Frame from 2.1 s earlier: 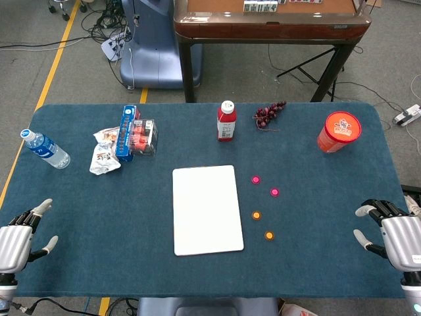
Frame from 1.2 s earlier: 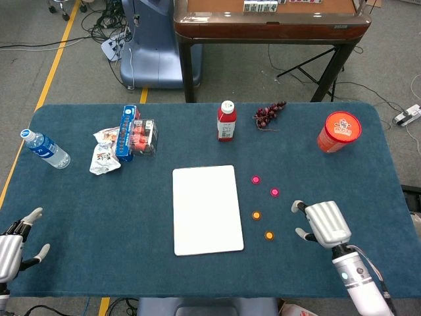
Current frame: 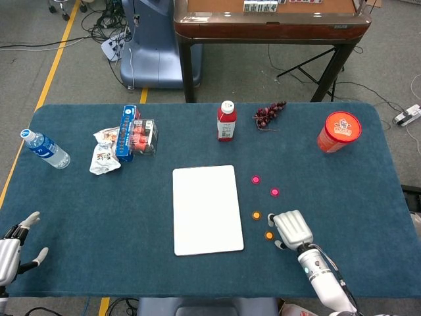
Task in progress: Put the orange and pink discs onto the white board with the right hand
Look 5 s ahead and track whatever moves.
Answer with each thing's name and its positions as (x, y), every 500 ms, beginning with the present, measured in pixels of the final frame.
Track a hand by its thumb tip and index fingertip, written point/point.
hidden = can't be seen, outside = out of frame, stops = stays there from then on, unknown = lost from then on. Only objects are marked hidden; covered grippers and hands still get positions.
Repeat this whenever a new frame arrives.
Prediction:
orange disc: (269, 235) (269, 235) (269, 235) (268, 234) (267, 231) (246, 224) (222, 226) stops
left robot hand: (47, 248)/(39, 213) (47, 249)/(38, 213) (46, 250)/(37, 215) (46, 250)/(37, 215) (45, 250)/(36, 215) (43, 249)/(34, 213) (39, 249)/(29, 213) (39, 250)/(28, 214) (43, 248)/(33, 213) stops
right robot hand: (276, 242)/(271, 225) (272, 244)/(268, 228) (270, 242)/(267, 228) (269, 241)/(267, 229) (267, 238)/(266, 226) (246, 231)/(244, 219) (224, 232)/(220, 221) (228, 230)/(218, 208) (252, 224)/(245, 203) (257, 223)/(253, 205) (257, 223)/(253, 208)

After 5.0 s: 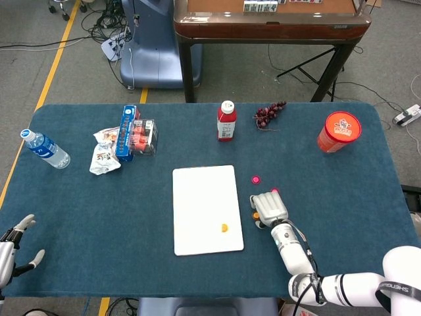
orange disc: (257, 215) (257, 215) (257, 215) (253, 215) (230, 227) (218, 230) (212, 230) stops
right robot hand: (257, 223)/(253, 208) (257, 222)/(254, 210) (258, 221)/(255, 211) (253, 222)/(251, 210) (232, 234)/(228, 221) (220, 236)/(216, 224) (213, 236)/(209, 223) (215, 235)/(209, 218) (237, 223)/(230, 201) (266, 207)/(263, 187) (273, 201)/(272, 184)

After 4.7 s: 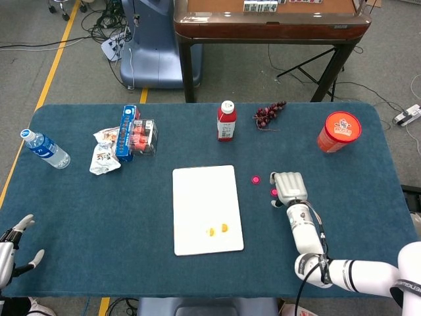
pink disc: (274, 192) (274, 192) (274, 192) (274, 193) (273, 189) (253, 184) (232, 182) (223, 186) (220, 191) stops
right robot hand: (273, 202)/(272, 183) (273, 200)/(272, 185) (273, 198)/(274, 187) (274, 199)/(275, 188) (273, 195)/(274, 184) (253, 190)/(253, 179) (234, 189)/(232, 177) (225, 192)/(223, 180) (223, 193)/(217, 168) (244, 187)/(242, 168) (253, 186)/(253, 172)

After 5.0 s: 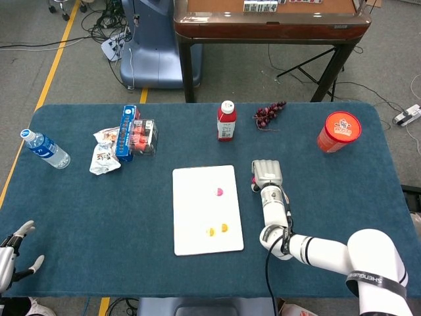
pink disc: (256, 179) (255, 180) (255, 180) (255, 180) (249, 179) (236, 179) (220, 188) (212, 193) (207, 194) stops
right robot hand: (253, 186)/(253, 172) (255, 187)/(255, 174) (255, 187)/(256, 175) (256, 187)/(256, 175) (250, 185)/(250, 173) (238, 185)/(236, 173) (222, 195)/(219, 182) (214, 199)/(211, 187) (209, 200)/(206, 188) (207, 201)/(203, 186) (210, 203)/(203, 176)

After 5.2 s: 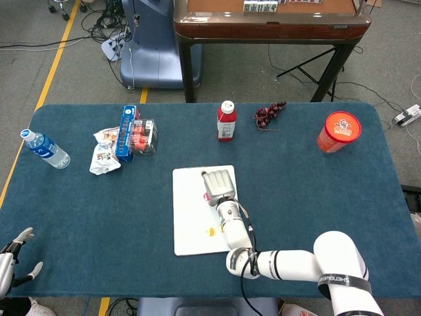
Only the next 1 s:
left robot hand: (42, 263)/(32, 228) (42, 253)/(32, 218) (47, 240)/(36, 204)
right robot hand: (210, 203)/(203, 174) (237, 194)/(228, 162) (285, 195)/(280, 163)

